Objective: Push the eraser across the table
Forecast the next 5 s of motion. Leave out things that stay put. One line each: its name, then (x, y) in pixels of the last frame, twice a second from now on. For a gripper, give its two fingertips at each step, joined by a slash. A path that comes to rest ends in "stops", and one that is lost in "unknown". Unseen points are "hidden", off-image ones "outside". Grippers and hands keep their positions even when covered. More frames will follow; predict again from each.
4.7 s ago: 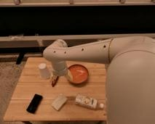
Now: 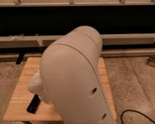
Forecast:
black rectangular eraser: (35, 104) (35, 104) (35, 104) (35, 104) (35, 104) (33, 104) (29, 102) (24, 100) (22, 98) (19, 96) (17, 95)
robot's right gripper: (51, 103)/(52, 103) (48, 105)/(56, 102) (43, 107)/(58, 101) (44, 108)/(49, 105) (44, 107)/(45, 106) (39, 106)/(40, 106) (38, 106)/(39, 105) (27, 104)/(28, 103) (21, 101)/(22, 100) (18, 97)/(19, 97) (17, 95)/(18, 94)

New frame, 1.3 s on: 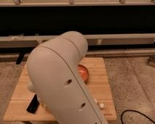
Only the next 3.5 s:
black rectangular eraser: (35, 104) (35, 104) (34, 104) (32, 103) (26, 101) (23, 99) (20, 97) (18, 95)
robot's right gripper: (43, 108)/(52, 103) (44, 107)/(45, 106) (43, 107)/(44, 106) (39, 106)/(40, 105) (32, 105)/(33, 104) (23, 102)/(24, 101) (19, 99)/(20, 98) (17, 96)/(18, 95)

